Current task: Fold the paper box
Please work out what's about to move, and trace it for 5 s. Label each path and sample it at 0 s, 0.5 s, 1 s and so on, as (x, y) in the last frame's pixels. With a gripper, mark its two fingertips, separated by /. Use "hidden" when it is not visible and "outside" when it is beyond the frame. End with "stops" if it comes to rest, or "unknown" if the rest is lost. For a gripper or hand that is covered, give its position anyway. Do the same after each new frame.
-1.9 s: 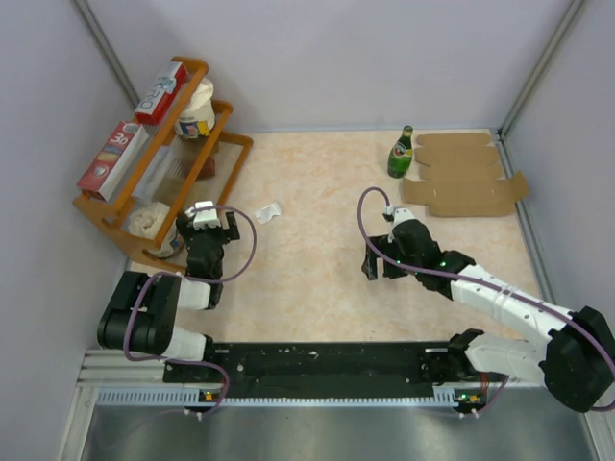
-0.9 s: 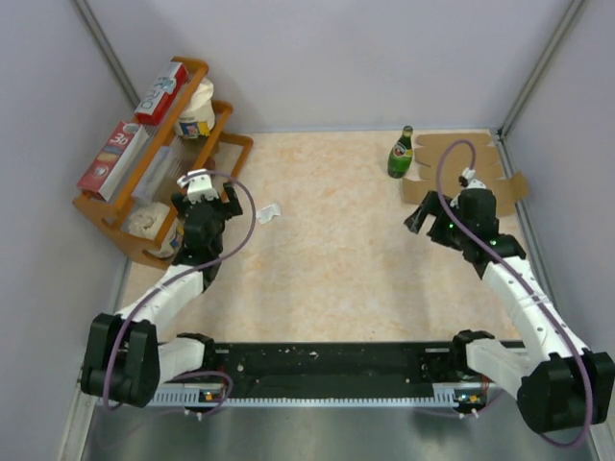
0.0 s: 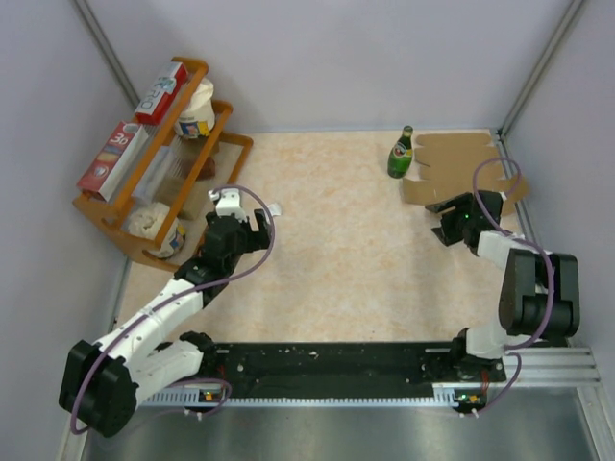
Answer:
flat brown cardboard box blank: (461, 179) (461, 179) (463, 177) (468, 183) (474, 189) (452, 205) (391, 230) (358, 241) (356, 243) (362, 244) (365, 245)
robot's left gripper: (238, 228)/(268, 226) (238, 229)/(268, 228) (238, 230)/(268, 229) (240, 231)/(269, 231) (241, 232)/(269, 232) (243, 234)/(271, 234) (247, 236)/(274, 236) (248, 234)/(275, 235) (249, 234)/(276, 236) (253, 238)/(279, 240) (254, 237)/(280, 240)
robot's right gripper: (428, 208)/(434, 227) (429, 203)/(428, 219) (429, 203)/(429, 212) (429, 210)/(429, 210) (438, 219)/(438, 219) (429, 244)/(430, 244) (389, 283)/(390, 283) (372, 293)/(372, 293) (382, 284)/(400, 283) (415, 261)/(430, 276) (406, 260)/(414, 269)

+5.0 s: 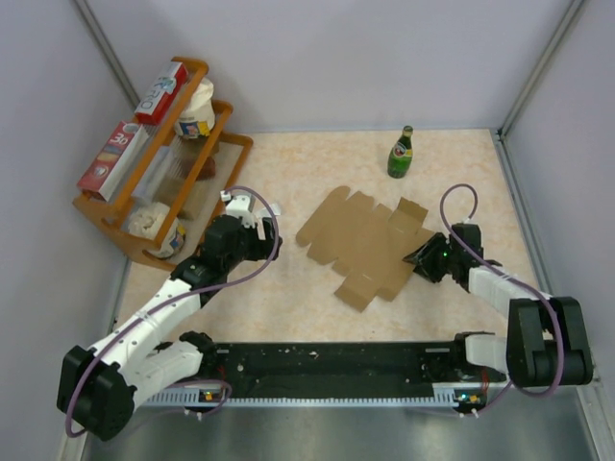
flat brown cardboard box blank: (365, 245) (363, 244) (372, 251) (369, 265) (365, 269) (363, 264) (357, 266) (354, 267) stops
robot's left gripper: (254, 237)/(280, 240) (255, 238)/(281, 240) (255, 230)/(282, 233) (270, 210)/(296, 215) (281, 199)/(306, 207) (280, 207)/(304, 214) (278, 211)/(303, 218) (276, 214)/(301, 222) (273, 219)/(298, 227) (269, 220)/(297, 227) (265, 220)/(294, 225)
robot's right gripper: (406, 260)/(413, 268) (408, 262)/(409, 262) (419, 256)/(420, 256) (418, 250)/(418, 251) (403, 253)/(403, 253) (399, 232)/(400, 232) (387, 232)/(387, 232) (376, 231)/(376, 230) (369, 222)/(374, 218) (377, 200)/(399, 189) (386, 205)/(417, 197)

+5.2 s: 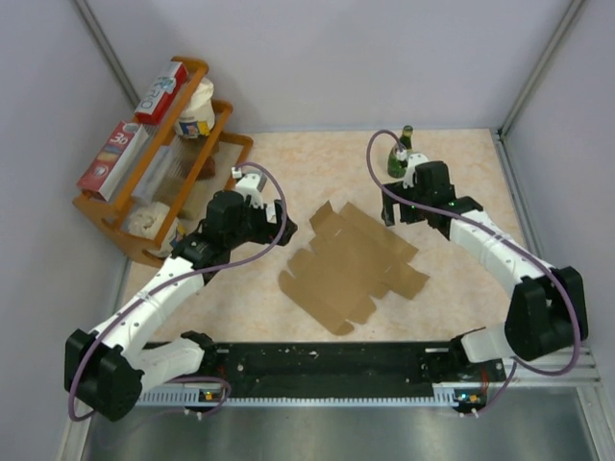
flat brown cardboard box blank: (350, 266) (350, 266) (350, 266) (350, 266) (349, 267) (346, 269) (344, 265) (343, 261) (348, 246) (347, 263) (348, 272)
robot's left gripper: (266, 221)/(295, 226) (269, 223)/(297, 229) (270, 224)/(298, 230) (271, 225)/(298, 232) (270, 226)/(298, 233) (270, 226)/(298, 233) (269, 227)/(296, 233) (263, 219)/(289, 222) (281, 209)/(298, 211) (306, 218)/(315, 221) (312, 230)/(323, 236)
robot's right gripper: (384, 215)/(412, 209) (373, 231)/(394, 225) (373, 224)/(389, 219) (370, 230)/(383, 227) (370, 233)/(378, 232) (372, 234)/(374, 234) (374, 230)/(374, 230) (372, 228)/(372, 228) (376, 213)/(376, 213) (371, 229)/(372, 229) (370, 238)/(370, 238)

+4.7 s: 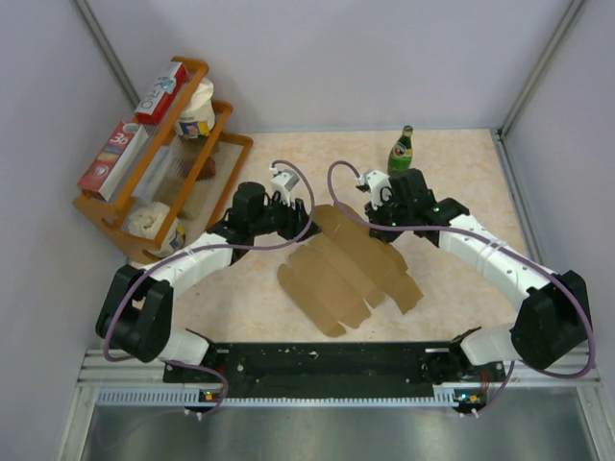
flat brown cardboard box blank: (348, 270) (348, 275) (349, 280) stops
robot's left gripper: (310, 224)/(320, 228) (310, 238)/(322, 245) (309, 242)/(323, 252) (310, 244)/(323, 254) (314, 253)/(321, 259) (318, 264)/(322, 267) (317, 258)/(321, 261) (321, 262)/(324, 264) stops

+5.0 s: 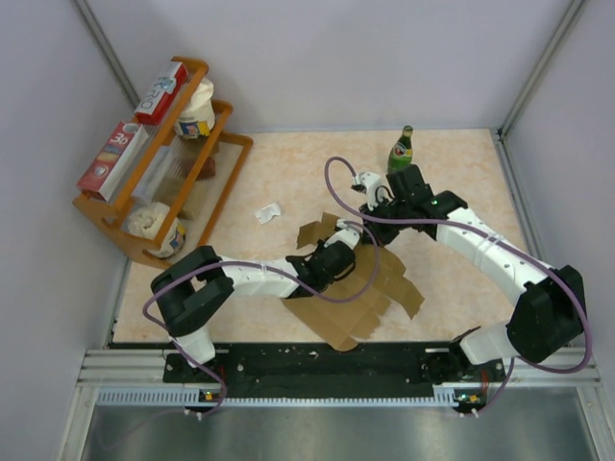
robot's left gripper: (323, 260)/(326, 262) (317, 247)/(329, 253) (301, 212)/(319, 221) (319, 212)/(332, 222) (320, 212)/(334, 224) (327, 215)/(335, 223) (328, 220)/(334, 224) (331, 224)/(338, 230) (335, 227)/(343, 234) stops

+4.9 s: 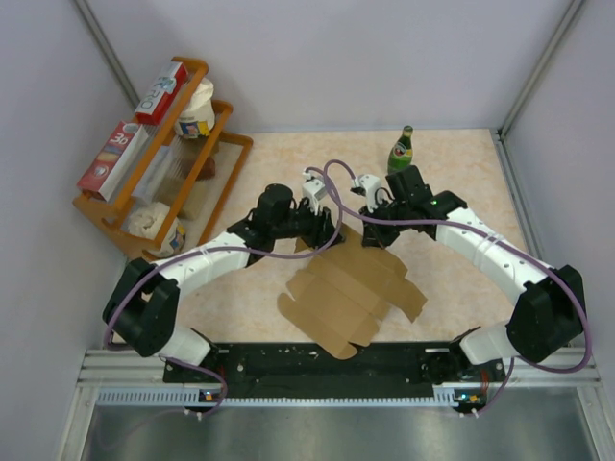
flat brown cardboard box blank: (349, 286) (350, 281) (359, 274) (361, 278) (363, 284) (364, 287) (363, 290) (360, 297) (360, 300) (361, 303) (361, 307)
robot's left gripper: (337, 232)/(345, 238) (294, 192)/(310, 199) (276, 193)/(293, 196) (295, 214)/(308, 216) (315, 226)/(326, 230) (314, 250)/(324, 253) (313, 253)/(323, 257) (309, 259)/(319, 264) (319, 252)/(327, 260) (321, 254)/(328, 262) (317, 256)/(325, 265)
robot's right gripper: (363, 244)/(363, 244) (366, 241)/(367, 241) (372, 234)/(372, 234) (367, 240)/(367, 240) (365, 242)/(365, 242) (365, 244)/(365, 244) (366, 244)/(367, 244) (367, 250)/(367, 250) stops

